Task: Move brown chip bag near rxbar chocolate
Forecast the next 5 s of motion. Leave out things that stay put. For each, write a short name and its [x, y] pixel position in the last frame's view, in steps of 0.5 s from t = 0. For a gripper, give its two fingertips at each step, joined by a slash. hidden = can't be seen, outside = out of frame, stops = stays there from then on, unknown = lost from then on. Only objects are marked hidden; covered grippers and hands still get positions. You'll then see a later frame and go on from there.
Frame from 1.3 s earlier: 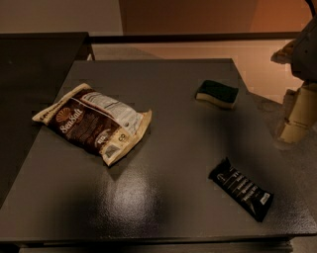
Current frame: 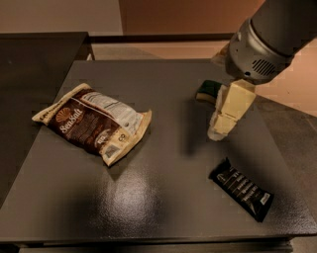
brown chip bag: [94, 123] [94, 123] [94, 123] [94, 123] [94, 123] [94, 122] [91, 117] [97, 119] [105, 119] [124, 118] [143, 118]
robot gripper: [213, 137]/[212, 60] [176, 140]/[177, 67] [148, 140]/[153, 72] [131, 139]/[139, 78] [126, 143]/[134, 87] [128, 142]/[134, 95] [131, 133]/[135, 108] [139, 121]/[140, 111] [147, 114]/[147, 110] [164, 109]/[165, 105] [182, 104]/[183, 100]

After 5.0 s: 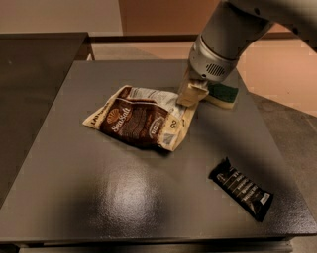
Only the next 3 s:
brown chip bag: [143, 118] [151, 123] [159, 128] [164, 131] [169, 134] stops
robot gripper: [182, 104]/[183, 100] [191, 111]/[191, 106] [201, 117]/[200, 112] [207, 121]/[207, 115] [214, 124]/[213, 119] [219, 131]/[215, 114] [224, 147]/[212, 95]

